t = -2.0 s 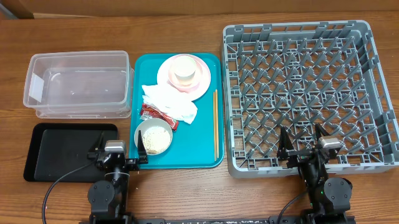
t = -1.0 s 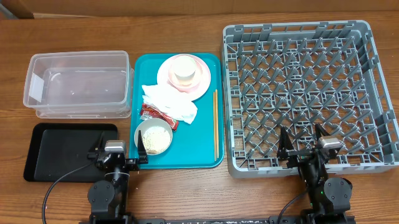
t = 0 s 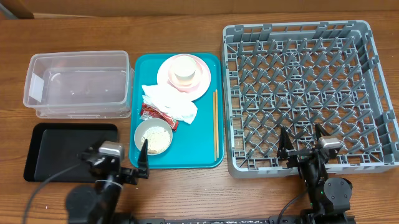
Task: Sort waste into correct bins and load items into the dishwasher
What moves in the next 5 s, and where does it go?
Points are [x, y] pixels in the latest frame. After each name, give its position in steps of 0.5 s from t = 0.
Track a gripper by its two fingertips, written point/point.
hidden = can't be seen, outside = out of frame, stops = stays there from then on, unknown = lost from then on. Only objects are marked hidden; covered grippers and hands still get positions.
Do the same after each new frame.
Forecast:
red snack wrapper: [159, 116] [159, 116] [159, 116] [159, 116] [161, 116] [163, 116] [163, 116] [163, 116] [158, 109] [144, 92] [113, 83]
robot's left gripper: [109, 134]/[146, 140] [114, 118]/[149, 120] [127, 119]/[129, 119] [128, 132]/[131, 131] [135, 139]/[136, 139] [139, 130]/[140, 130] [143, 111]/[156, 106] [151, 112]/[161, 106] [157, 112]/[157, 111] [148, 87]/[148, 87] [91, 66]/[91, 66]

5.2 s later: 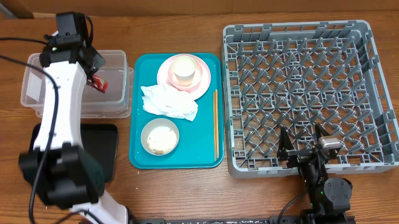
red snack wrapper: [95, 82] [97, 88] stops
crumpled white napkin: [170, 102] [170, 102] [170, 102] [170, 102] [170, 102] [170, 103] [171, 104] [172, 105] [168, 95] [140, 73] [109, 82]
robot's left gripper: [85, 70]/[86, 70] [91, 86]/[103, 78] [111, 77]/[126, 68] [155, 95]/[172, 91] [158, 105]/[174, 101] [153, 108]/[171, 103] [154, 110]/[169, 106] [159, 112]/[165, 110] [162, 94]/[162, 94] [122, 65]/[122, 65] [83, 76]/[83, 76]

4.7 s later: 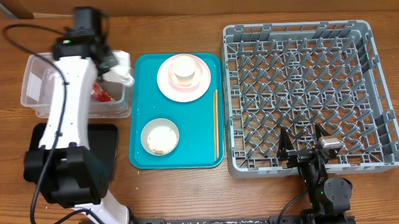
crumpled white napkin: [118, 68] [104, 90] [95, 92] stops
grey bowl: [160, 136] [160, 136] [160, 136] [160, 136] [160, 136] [160, 136] [142, 136] [124, 135] [92, 134] [81, 134] [73, 137]
white rice: [161, 140] [161, 140] [161, 140] [161, 140] [161, 140] [161, 140] [144, 139] [126, 139] [92, 139] [83, 146] [79, 153]
robot's left gripper: [96, 68]/[96, 68] [88, 86]/[88, 85] [88, 80]/[103, 69] [155, 104]/[166, 101] [176, 144]/[187, 145] [175, 140]/[182, 141] [176, 142]/[176, 142] [162, 132]/[162, 132] [105, 122]/[106, 122] [85, 124]/[85, 124] [75, 130]/[75, 130]

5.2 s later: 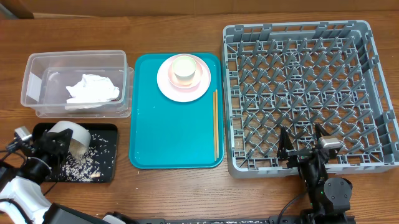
grey bowl: [70, 138] [68, 132] [69, 129] [69, 125] [95, 121] [149, 114] [152, 125] stops
robot's left gripper: [71, 130]/[71, 130] [67, 128]/[67, 128] [64, 124]/[64, 124] [64, 123]/[64, 123] [90, 116]/[90, 116] [161, 108]/[161, 108] [170, 125]/[170, 125] [162, 128]/[174, 126] [154, 87]/[168, 85] [79, 90]/[111, 72] [76, 92]/[108, 72]
robot's right gripper: [283, 128]/[316, 124] [283, 128]/[316, 124] [283, 128]/[316, 124] [283, 128]/[316, 124] [283, 128]/[316, 124] [283, 128]/[316, 124] [283, 128]/[316, 124] [286, 126]/[319, 122] [303, 107]/[340, 105] [214, 99]/[241, 93] [175, 126]/[202, 115]

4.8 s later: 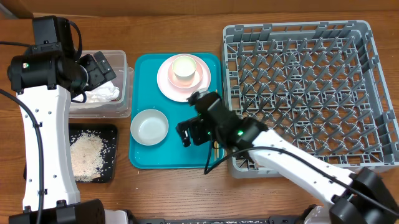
wooden chopstick: [214, 126] [214, 126] [214, 126] [214, 126] [203, 129] [203, 129] [203, 129] [202, 129] [201, 129] [219, 116] [242, 99]
wooden chopstick: [217, 124] [217, 124] [217, 124] [217, 124] [206, 127] [206, 127] [206, 127] [209, 127] [214, 127] stops
robot's right gripper: [178, 129]/[204, 118] [190, 112]/[208, 109] [201, 117]/[217, 116] [198, 120]/[214, 119] [197, 124]/[207, 123] [197, 122]/[207, 122] [196, 121]/[206, 120] [197, 125]/[204, 124] [201, 125]/[202, 125] [205, 122]/[205, 122] [228, 87]/[228, 87]

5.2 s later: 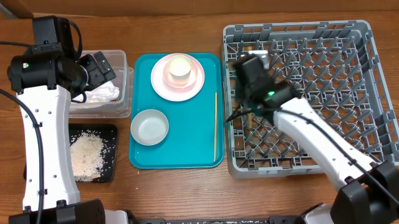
wooden chopstick: [215, 127] [215, 127] [215, 127] [215, 127] [215, 127] [215, 127] [212, 127] [212, 125] [232, 113] [252, 102] [264, 98]
robot's right gripper: [251, 84]/[251, 84] [254, 86]/[260, 85] [239, 90]/[247, 90] [193, 112]/[201, 111] [202, 119]/[211, 119] [206, 120]/[216, 119] [204, 122]/[211, 122] [207, 122]/[207, 122] [211, 112]/[212, 112] [248, 82]/[248, 82] [262, 89]/[262, 89]

